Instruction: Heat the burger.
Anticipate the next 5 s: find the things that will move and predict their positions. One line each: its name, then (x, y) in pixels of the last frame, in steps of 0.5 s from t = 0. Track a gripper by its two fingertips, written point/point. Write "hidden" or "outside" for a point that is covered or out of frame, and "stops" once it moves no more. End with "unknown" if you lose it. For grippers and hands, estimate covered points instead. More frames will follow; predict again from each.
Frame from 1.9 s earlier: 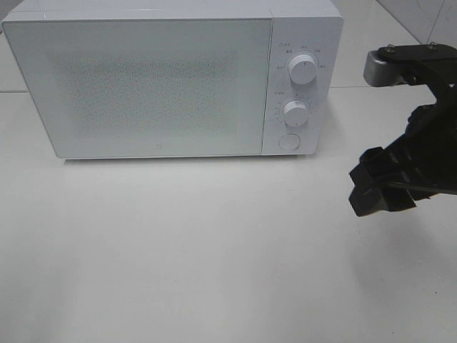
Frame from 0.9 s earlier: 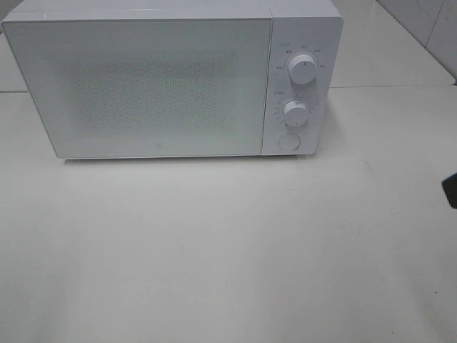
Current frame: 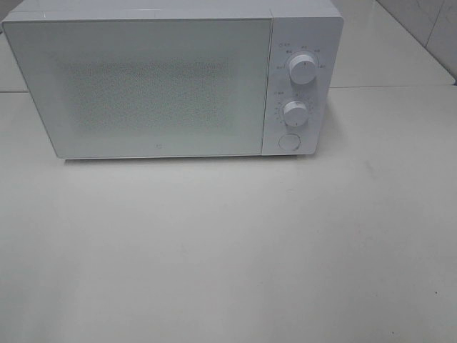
black robot gripper: outside outside outside outside outside (439, 120)/(446, 120) (400, 113)/(406, 113) (355, 125)/(361, 125) (319, 150)/(325, 150) (308, 162)/(312, 164) (307, 165)/(309, 169)

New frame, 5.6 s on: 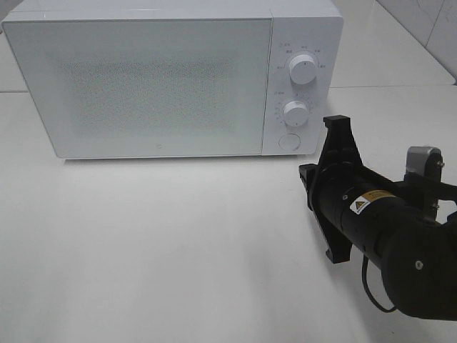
white microwave door: (146, 89) (146, 89) (146, 89) (146, 89) (146, 89) (146, 89) (146, 89) (146, 90) (138, 108) (97, 147) (55, 169)
black robot gripper: (306, 169)/(306, 176) (301, 156)/(301, 163) (296, 146)/(296, 152) (289, 144)/(289, 149) (288, 140)/(288, 145) (288, 140)/(288, 145) (288, 139)/(288, 144) stops

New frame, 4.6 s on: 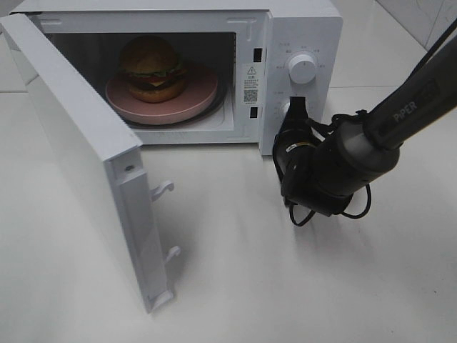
white microwave door: (87, 154) (47, 173) (43, 173) stops
black robot gripper: (287, 138)/(287, 143) (288, 136)/(288, 141) (282, 146)/(283, 152) (274, 146)/(277, 152) (272, 134)/(279, 141) (279, 122)/(292, 132) (286, 114)/(294, 136) (286, 109)/(291, 145) (255, 114)/(266, 154) (221, 116)/(234, 156) (197, 110)/(208, 147)

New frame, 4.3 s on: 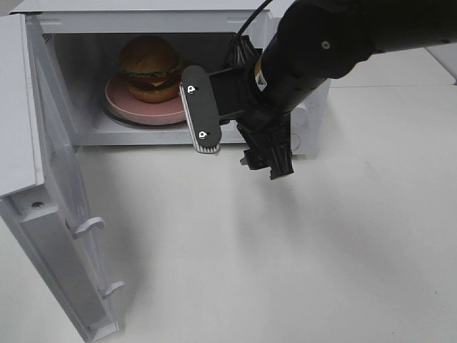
pink plate: (161, 92) (161, 92) (161, 92) (161, 92) (163, 93) (169, 95) (173, 97) (174, 99) (170, 102) (168, 107) (176, 116)
burger: (152, 69) (152, 69) (152, 69) (152, 69) (154, 69) (161, 69) (164, 70) (163, 72) (157, 74) (154, 77) (161, 86)
black robot gripper: (230, 118)/(244, 160) (206, 112)/(218, 151) (183, 107)/(192, 141) (170, 106)/(175, 139) (167, 110)/(169, 138) (171, 115)/(172, 127) (174, 117)/(175, 125) (177, 119)/(178, 127) (182, 123)/(183, 132) (189, 129)/(191, 139) (205, 139)/(207, 149)

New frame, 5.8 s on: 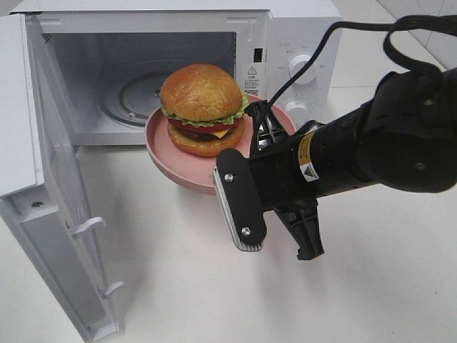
pink plate: (221, 144) (252, 155) (294, 169) (358, 191) (400, 206) hidden hidden hidden hidden hidden hidden
burger: (204, 110) (236, 115) (283, 125) (346, 145) (386, 159) hidden hidden hidden hidden hidden hidden
black robot gripper: (258, 166)/(261, 176) (298, 180)/(300, 191) (348, 199)/(351, 210) (414, 228)/(415, 240) (456, 247)/(456, 259) outside outside outside (454, 227)/(456, 243) (444, 232)/(451, 249) (443, 240)/(447, 255)

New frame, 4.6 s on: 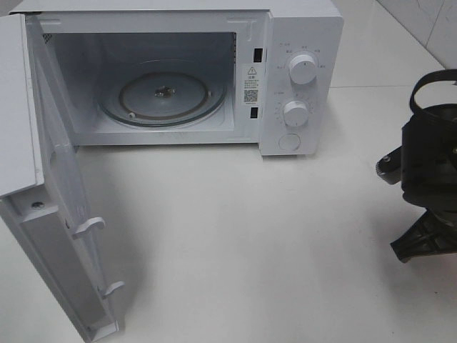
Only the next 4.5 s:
black robot gripper: (443, 234)/(450, 250) (443, 242)/(446, 257) (444, 249)/(442, 265) (445, 249)/(439, 265) (448, 228)/(443, 246) (454, 239)/(451, 253) outside outside outside outside

